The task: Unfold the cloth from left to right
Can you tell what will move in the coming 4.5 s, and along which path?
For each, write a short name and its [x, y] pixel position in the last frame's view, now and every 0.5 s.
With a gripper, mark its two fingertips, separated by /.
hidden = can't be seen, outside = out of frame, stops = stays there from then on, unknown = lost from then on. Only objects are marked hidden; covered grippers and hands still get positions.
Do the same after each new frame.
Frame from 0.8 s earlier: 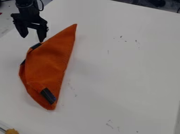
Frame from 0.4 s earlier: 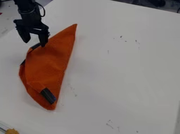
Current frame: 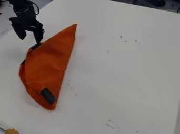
orange cloth: [48, 67] [48, 67] [48, 67] [47, 67] [46, 68] [45, 68] [46, 68] [47, 68] [50, 68] [54, 66]
black robot gripper: [22, 39]/[38, 44] [22, 41]/[38, 45] [26, 47]/[39, 49] [27, 48]/[38, 50] [29, 50]/[37, 51] [31, 51]/[35, 52] [39, 46]/[43, 46] [49, 39]/[52, 40] [64, 39]/[67, 40] [88, 49]/[90, 49]

